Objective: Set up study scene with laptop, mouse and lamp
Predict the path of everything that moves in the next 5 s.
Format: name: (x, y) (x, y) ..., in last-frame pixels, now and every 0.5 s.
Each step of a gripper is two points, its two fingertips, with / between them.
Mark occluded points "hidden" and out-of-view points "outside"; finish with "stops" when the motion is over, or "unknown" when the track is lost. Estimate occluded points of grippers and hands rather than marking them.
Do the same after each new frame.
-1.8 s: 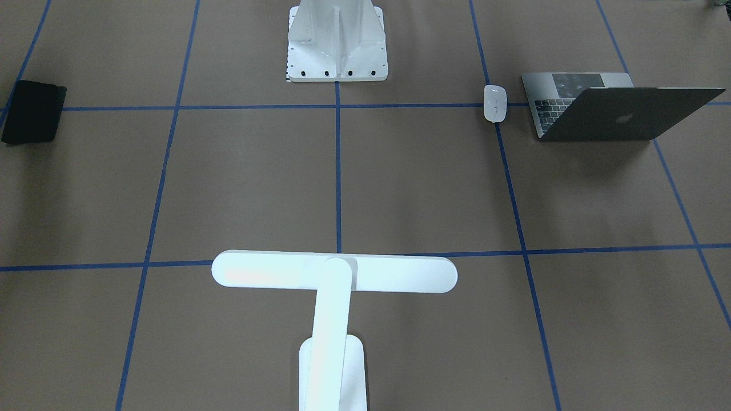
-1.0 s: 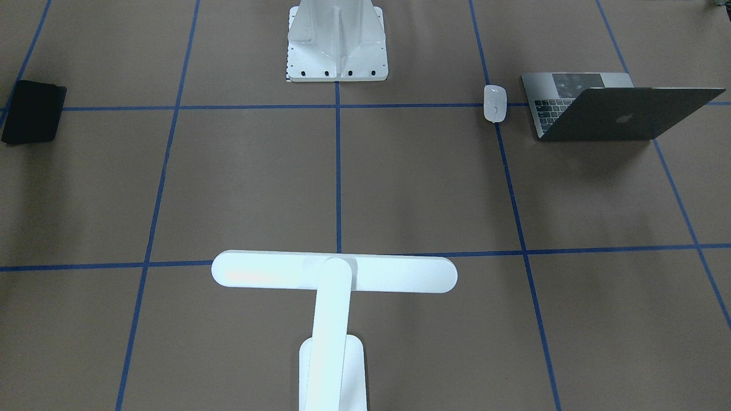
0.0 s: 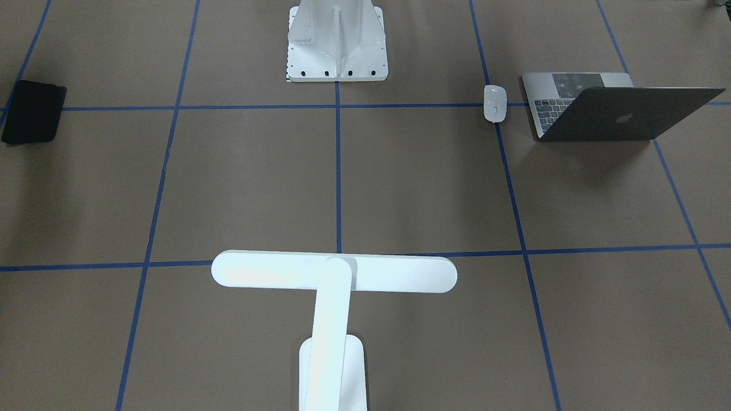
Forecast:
grey laptop: (611, 108) (611, 108) (611, 108) (611, 108) (611, 108) (611, 108) (611, 108) (612, 110) (614, 111) (611, 118) (604, 129)
robot's left gripper: outside outside (728, 59)/(730, 83) (691, 69)/(696, 95) (671, 78)/(679, 107) (656, 88)/(662, 119) (646, 91)/(649, 121) (640, 96)/(642, 118) (636, 105)/(636, 108) (624, 108)/(624, 110) (614, 119)/(614, 121)

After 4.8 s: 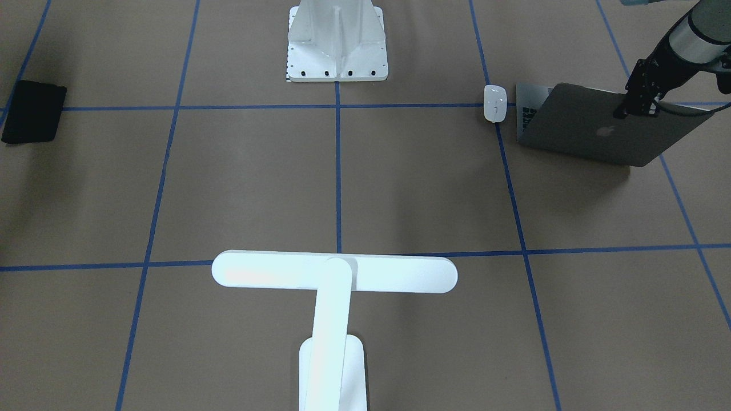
grey laptop: (607, 124) (599, 136) (592, 147) (583, 158) (564, 164) (533, 165) (497, 165) (461, 170) (426, 183) (404, 202) (385, 221)
robot's left gripper: (618, 115)/(618, 117) (607, 128)/(607, 130) (602, 139)/(602, 142) (591, 149)/(591, 152) (574, 157)/(574, 159) (546, 157)/(546, 160) (510, 154)/(510, 157) (469, 157)/(469, 159) (434, 177)/(434, 180) (409, 203)/(409, 205) (391, 222)/(391, 225)

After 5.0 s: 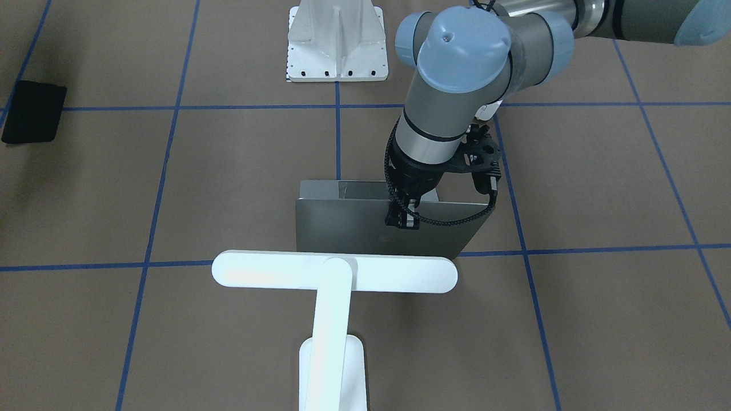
grey laptop: (386, 220) (379, 226) (373, 230) (370, 228) stops
robot's left gripper: (392, 221)/(392, 224) (383, 237)/(383, 240) (375, 242)/(376, 245) (370, 239)/(370, 243) (372, 230)/(372, 250) (385, 201)/(385, 242) (436, 161)/(427, 197) (505, 138)/(484, 166) (583, 133)/(553, 153) (628, 124)/(591, 136) (644, 105)/(604, 112)

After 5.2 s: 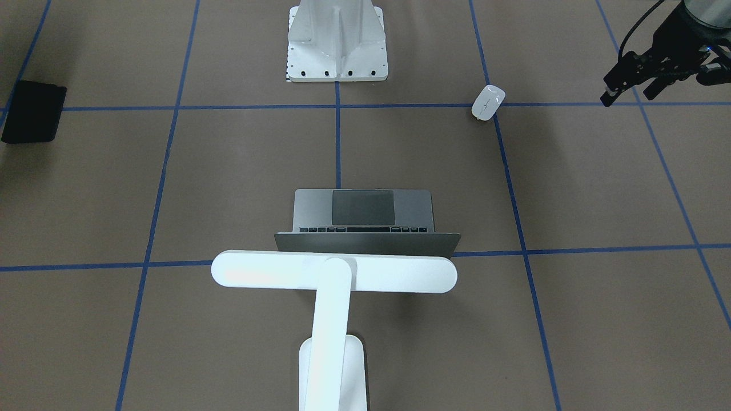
robot's left gripper: (646, 98)/(605, 104) (648, 91)/(606, 95) (650, 90)/(608, 93) (654, 88)/(612, 90) (666, 87)/(623, 88) (677, 85)/(632, 85) (679, 84)/(634, 84) (684, 85)/(639, 84) (691, 85)/(645, 84) stops
robot's right gripper: outside outside outside (2, 110)/outside (14, 109)/outside (22, 107)/outside (27, 106)/outside (32, 107)/(5, 111) (35, 107)/(10, 111) (34, 109)/(19, 111) (29, 111)/(28, 111)

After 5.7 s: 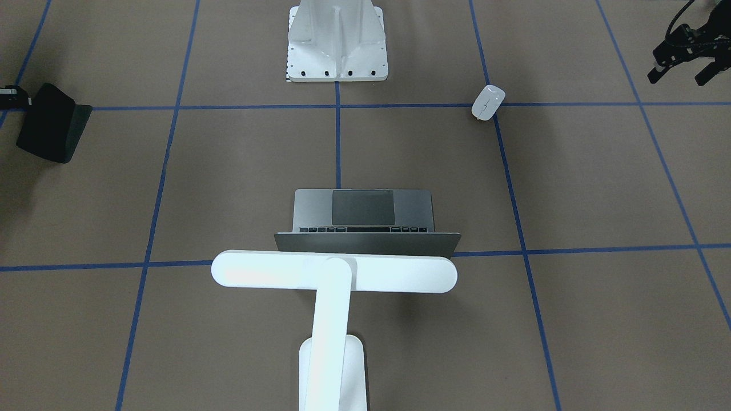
black mouse pad: (53, 123) (67, 129) (87, 142) (108, 155) (139, 162) (176, 166) (213, 170) (238, 176) (250, 184) (259, 191) (259, 191)
robot's left gripper: (696, 83)/(652, 80) (698, 84)/(655, 82) (707, 90)/(663, 89) outside/(687, 94) outside/(705, 98) outside/(710, 97) outside/(714, 96) outside/(715, 96) outside/(715, 96) outside/(718, 102) outside/(718, 107)
robot's right gripper: (42, 114)/(41, 114) (62, 117)/(61, 117) (73, 126)/(72, 126) (100, 139)/(99, 139) (150, 145)/(149, 145) (181, 142)/(181, 142) (203, 142)/(203, 142) (225, 145)/(201, 148) (223, 147)/(178, 151) (198, 159)/(153, 161) (163, 182)/(118, 183)

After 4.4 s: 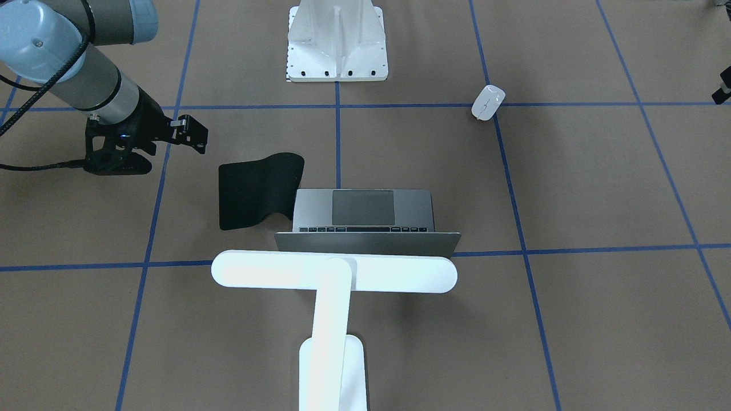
robot's left gripper: outside/(717, 100) outside/(719, 106) outside/(699, 112) (676, 106)/(634, 114) (608, 107)/(564, 111) (566, 107)/(522, 107) (533, 106)/(493, 101) (528, 116)/(492, 106) (521, 118)/(487, 106) (512, 109)/(480, 95) (504, 104)/(473, 91)
robot's right gripper: (204, 156)/(159, 158) (172, 176)/(128, 177) (136, 195)/(90, 196) (88, 195)/(40, 197) (44, 187)/outside (13, 179)/outside (7, 176)/outside stops

